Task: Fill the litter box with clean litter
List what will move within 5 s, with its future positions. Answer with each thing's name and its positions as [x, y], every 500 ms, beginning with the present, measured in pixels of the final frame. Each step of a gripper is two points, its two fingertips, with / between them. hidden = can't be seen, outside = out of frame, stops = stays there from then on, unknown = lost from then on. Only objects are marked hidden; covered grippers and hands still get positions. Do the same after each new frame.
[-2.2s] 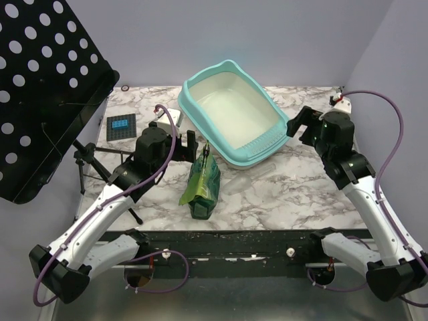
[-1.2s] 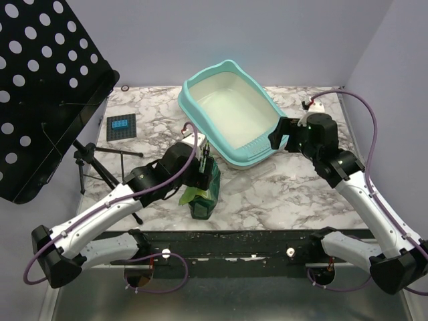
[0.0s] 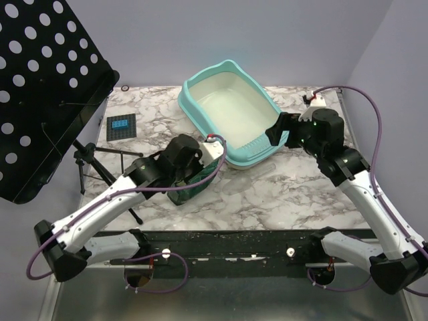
teal and white litter box: [235, 114] [235, 114] [235, 114] [235, 114] [235, 114] [241, 112] [247, 111] [253, 109] stops
green litter bag: [194, 179] [199, 195] [199, 176] stops
black bag clip: hidden [213, 173] [215, 162] stops
robot's left gripper: [196, 165]/[196, 165] [196, 180]/[196, 180] [196, 163]/[196, 163] [195, 142]/[203, 166] [181, 134]/[200, 152] [178, 138]/[199, 153] [178, 138]/[199, 153] [180, 138]/[200, 154] [172, 132]/[195, 144] [147, 146]/[172, 144] [148, 149]/[173, 147]
robot's right gripper: [267, 131]/[288, 130] [258, 134]/[277, 129] [249, 141]/[267, 136] [242, 126]/[260, 125] [252, 129]/[252, 129] [262, 122]/[262, 122] [279, 104]/[279, 104] [280, 93]/[288, 92] [233, 113]/[244, 95] [219, 161]/[219, 141] [217, 171]/[215, 152]

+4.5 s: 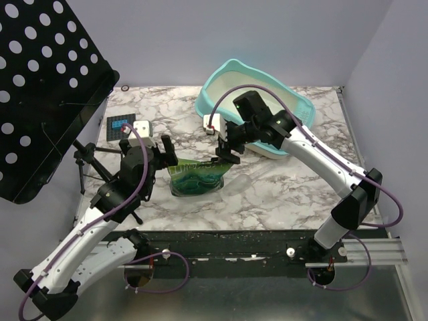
black bag clip: [215, 160] [215, 162] [215, 160] [231, 152] [277, 160] [285, 189] stops
robot's left gripper: [147, 146]/[172, 144] [148, 149]/[173, 147] [148, 149]/[173, 147] [152, 150]/[176, 149] [164, 151]/[187, 154] [160, 152]/[184, 152] [152, 153]/[176, 148] [152, 160]/[170, 148] [165, 169]/[181, 156] [174, 154]/[175, 152] [175, 142]/[175, 142]
robot's right gripper: [219, 161]/[219, 141] [217, 171]/[215, 152] [214, 162]/[214, 162] [233, 151]/[233, 151] [280, 158]/[280, 158] [287, 187]/[287, 187] [278, 182]/[291, 187] [272, 168]/[286, 172] [268, 169]/[281, 171] [266, 171]/[273, 172] [248, 152]/[257, 149]

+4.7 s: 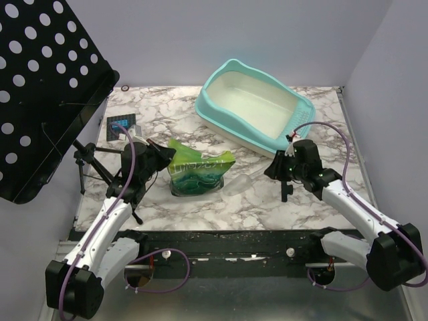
green litter bag: [199, 170] [201, 169] [203, 168] [204, 168] [204, 168] [205, 167] [205, 169] [205, 170] [205, 171] [206, 174] [208, 177]
robot's left gripper: [174, 149]/[174, 149] [178, 141]/[178, 141] [189, 143]/[189, 143] [192, 146]/[192, 146] [189, 140]/[193, 145] [200, 123]/[210, 138] [203, 137]/[211, 156] [205, 145]/[210, 159] [200, 157]/[205, 169] [204, 159]/[204, 159] [199, 166]/[199, 166]
robot's right gripper: [265, 172]/[270, 172] [238, 140]/[248, 135] [221, 136]/[222, 117] [212, 157]/[207, 141] [207, 156]/[207, 156] [213, 150]/[213, 150] [212, 156]/[212, 156] [216, 160]/[216, 160] [216, 160]/[216, 160] [215, 159]/[215, 159] [229, 143]/[229, 143]

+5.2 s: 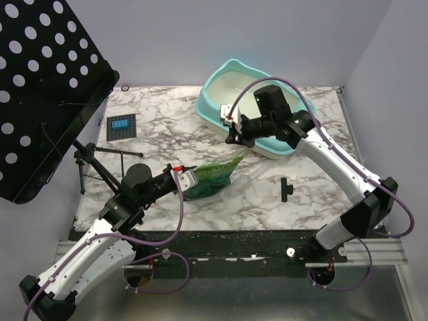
green litter bag: [209, 178] [208, 177] [207, 178] [207, 178] [206, 178] [205, 179] [203, 180] [200, 178] [199, 177] [197, 173] [199, 165]
robot's left gripper: [198, 167]/[198, 167] [200, 163]/[200, 163] [200, 162]/[200, 162] [200, 162]/[200, 162] [199, 161]/[199, 161] [196, 160]/[196, 160] [194, 162]/[194, 162] [191, 161]/[191, 161] [191, 161]/[191, 161] [192, 153]/[192, 153] [203, 144]/[203, 144]
robot's right gripper: [226, 142]/[226, 142] [227, 153]/[227, 153] [227, 157]/[227, 157] [224, 157]/[224, 157] [222, 162]/[222, 162] [218, 167]/[218, 167] [215, 172]/[215, 172] [211, 159]/[211, 159] [204, 169]/[204, 156] [206, 163]/[208, 146] [224, 148]/[233, 131]

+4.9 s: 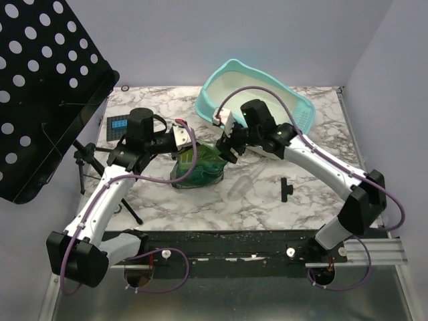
robot's left gripper: [203, 142]/[203, 142] [202, 148]/[202, 148] [203, 147]/[203, 147] [203, 147]/[203, 147] [198, 137]/[198, 137] [193, 135]/[193, 135] [186, 145]/[186, 145] [169, 124]/[189, 144] [163, 124]/[185, 137] [176, 135]/[198, 145] [175, 139]/[197, 149]
robot's right gripper: [218, 156]/[225, 139] [238, 131]/[252, 116] [233, 147]/[241, 130] [226, 153]/[232, 138] [224, 147]/[224, 147] [220, 157]/[220, 157] [214, 159]/[221, 155] [232, 141]/[247, 134] [246, 168]/[264, 165] [256, 173]/[267, 175] [260, 172]/[267, 174]

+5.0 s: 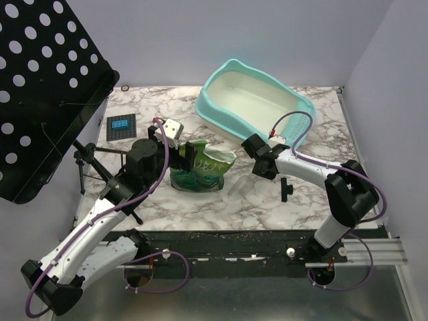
clear plastic scoop: [247, 181] [249, 183] [256, 182] [252, 161] [249, 141] [249, 141] [250, 146] [240, 140] [234, 136] [241, 144] [241, 148]
robot's left gripper: [175, 139]/[197, 149] [175, 138]/[198, 148] [174, 139]/[196, 149] [184, 128]/[205, 143] [202, 135]/[215, 153] [223, 137]/[226, 155] [225, 137]/[220, 156] [226, 140]/[217, 159] [225, 146]/[221, 154] [222, 154]/[222, 154] [217, 155]/[217, 155]
robot's right gripper: [260, 172]/[267, 174] [260, 174]/[261, 175] [264, 176]/[264, 176] [261, 150]/[261, 150] [246, 125]/[246, 125] [248, 139]/[248, 139] [244, 143]/[244, 143] [239, 134]/[239, 134] [227, 127]/[227, 127] [233, 132]/[233, 132] [237, 149]/[233, 125]

